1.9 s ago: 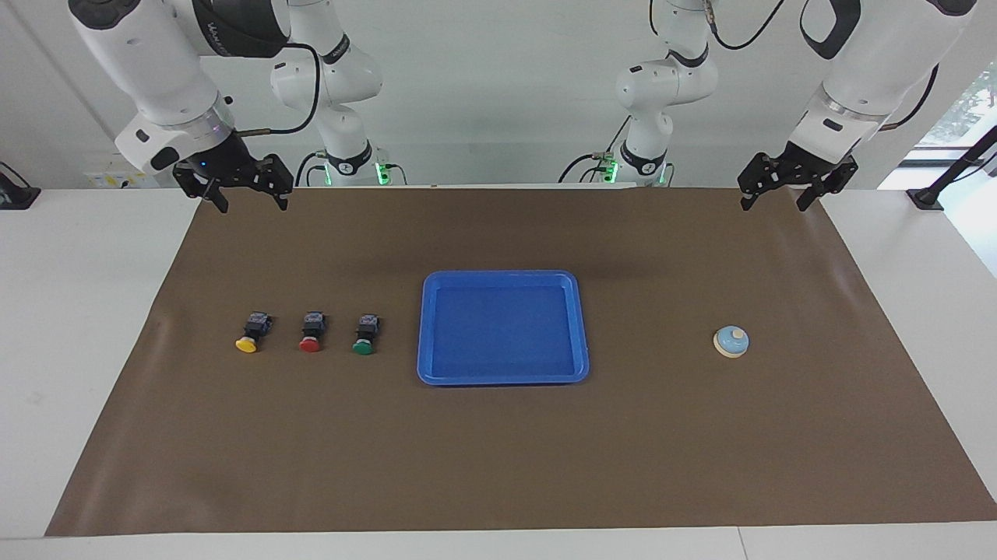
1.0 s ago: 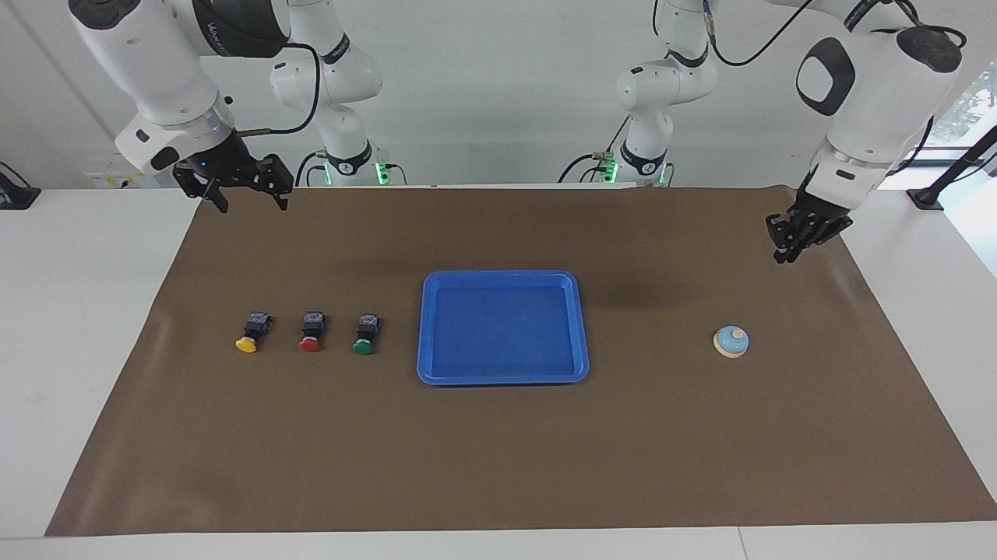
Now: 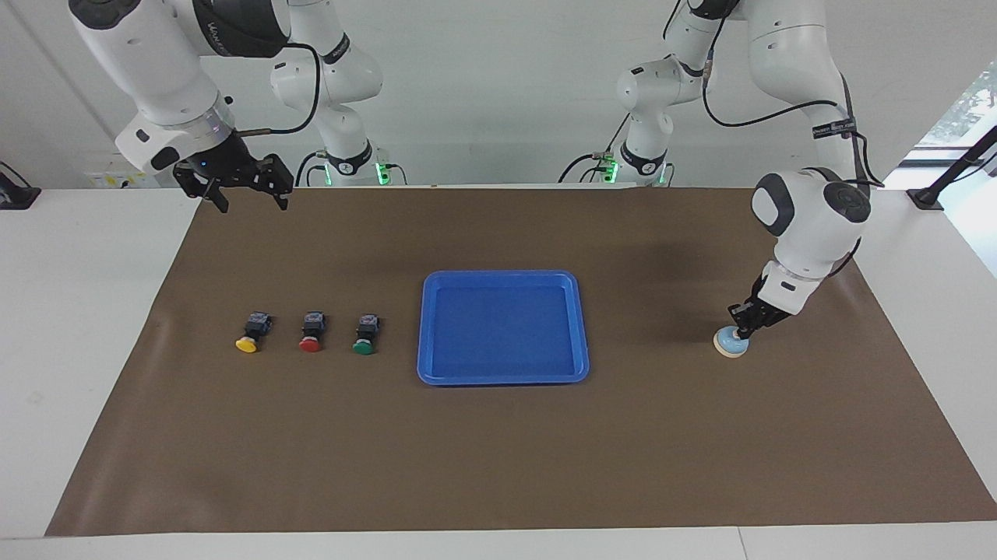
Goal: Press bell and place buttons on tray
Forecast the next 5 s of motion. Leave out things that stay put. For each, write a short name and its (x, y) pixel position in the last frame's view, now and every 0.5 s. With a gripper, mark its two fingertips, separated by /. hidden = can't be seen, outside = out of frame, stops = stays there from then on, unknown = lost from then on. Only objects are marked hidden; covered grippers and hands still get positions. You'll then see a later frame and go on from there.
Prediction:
robot's left gripper: (745, 334)/(745, 334) (753, 332)/(754, 332) (770, 232)/(817, 227) (758, 215)/(807, 209) (749, 212)/(799, 208) stops
robot's right gripper: (227, 208)/(282, 205) (227, 208)/(282, 205) (227, 208)/(282, 205) (227, 207)/(282, 205) (225, 207)/(281, 204) (200, 235)/(254, 233) (203, 279)/(253, 278) (214, 311)/(261, 311) (227, 321)/(271, 321) stops

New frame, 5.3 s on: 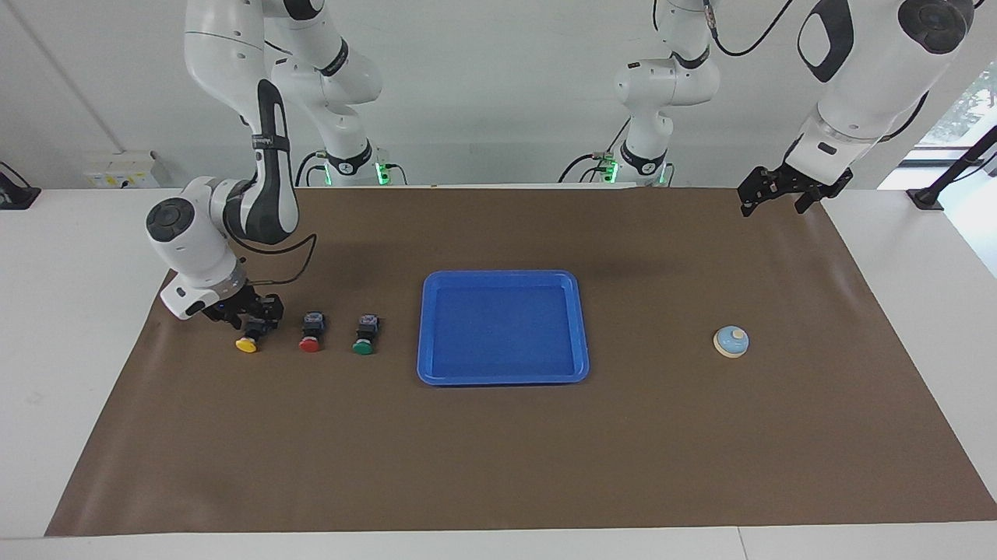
yellow push button: (252, 331) (267, 335) (377, 316) (453, 316) (466, 327) stops
red push button: (312, 331) (312, 331) (312, 331) (312, 331) (312, 331) (312, 331) (312, 331) (312, 331) (313, 332) (338, 324) (439, 319)
robot's right gripper: (238, 326)/(274, 325) (258, 330)/(277, 329) (374, 305)/(394, 306) (453, 317)/(471, 318) (447, 317)/(478, 319) (338, 315)/(384, 316) (288, 319)/(331, 321) (291, 325)/(333, 326) (304, 328)/(327, 328) (317, 320)/(336, 320) (432, 306)/(452, 307)

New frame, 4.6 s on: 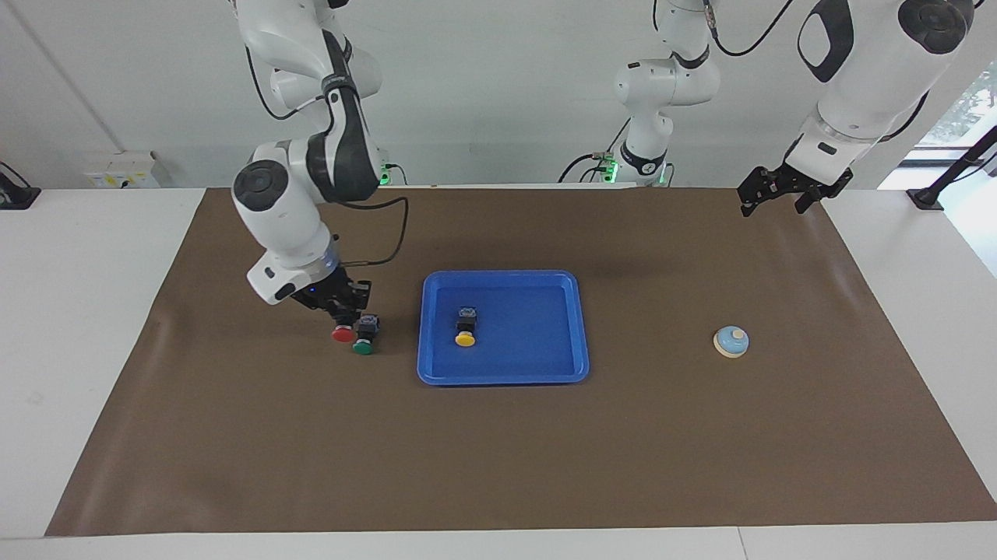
red push button: (344, 322) (463, 318) (504, 320) (496, 327) stops
green push button: (366, 334) (366, 334) (366, 334) (366, 334) (366, 334) (366, 334) (366, 334) (365, 334) (372, 333) (452, 329) (519, 330)
robot's right gripper: (334, 316)/(354, 316) (456, 308)/(476, 310) (495, 314)/(513, 315) (480, 316)/(513, 319) (411, 313)/(456, 317) (359, 322)/(401, 325) (339, 325)/(381, 326) (345, 327)/(381, 328) (357, 330)/(375, 330) (458, 311)/(478, 312) (516, 318)/(535, 318)

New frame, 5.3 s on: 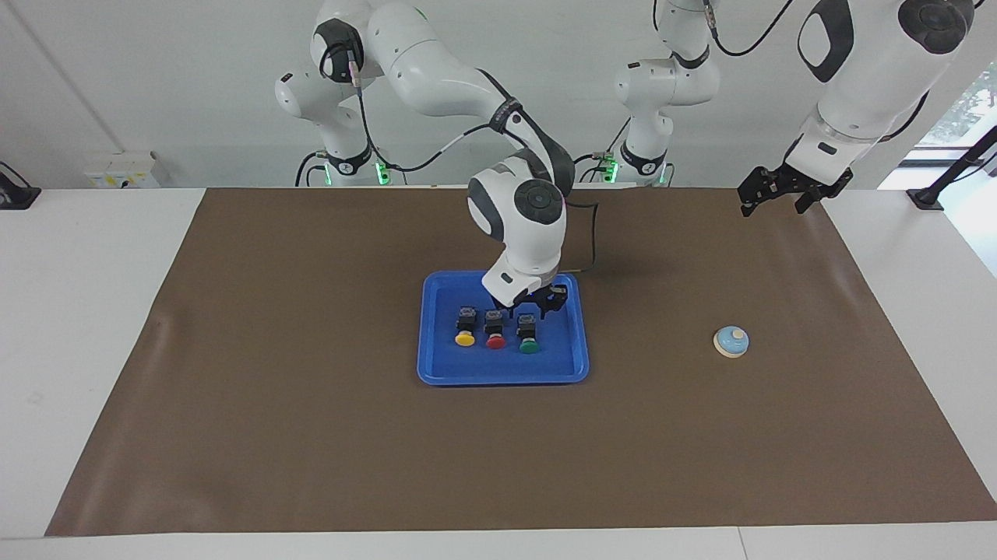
robot's left gripper: (748, 211)/(799, 207) (748, 211)/(799, 207) (748, 211)/(799, 207) (748, 211)/(799, 207) (746, 211)/(796, 208) (764, 245)/(781, 243) (765, 305)/(774, 303) (756, 340)/(757, 340) (746, 335)/(747, 335) (740, 333)/(741, 333) (738, 332)/(744, 332)
robot's right gripper: (513, 316)/(540, 317) (479, 313)/(525, 318) (324, 260)/(376, 261) (245, 230)/(298, 227) (217, 226)/(268, 224) (210, 225)/(263, 225) (231, 227)/(285, 224) stops

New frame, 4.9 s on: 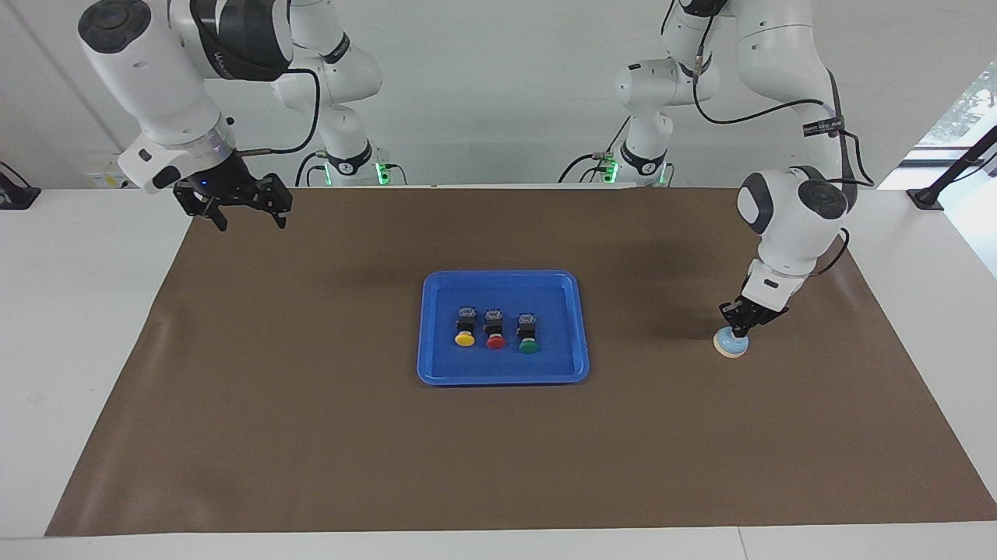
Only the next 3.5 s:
robot's left gripper: (738, 333)/(742, 332) (746, 315)/(777, 310) (752, 254)/(798, 247) (756, 246)/(805, 239) (752, 249)/(801, 243) (764, 244)/(814, 238) stops
robot's right gripper: (226, 226)/(280, 224) (226, 226)/(280, 224) (226, 226)/(280, 224) (226, 226)/(280, 224) (224, 226)/(279, 224) (186, 222)/(239, 224) (179, 220)/(231, 224) (175, 217)/(230, 220)

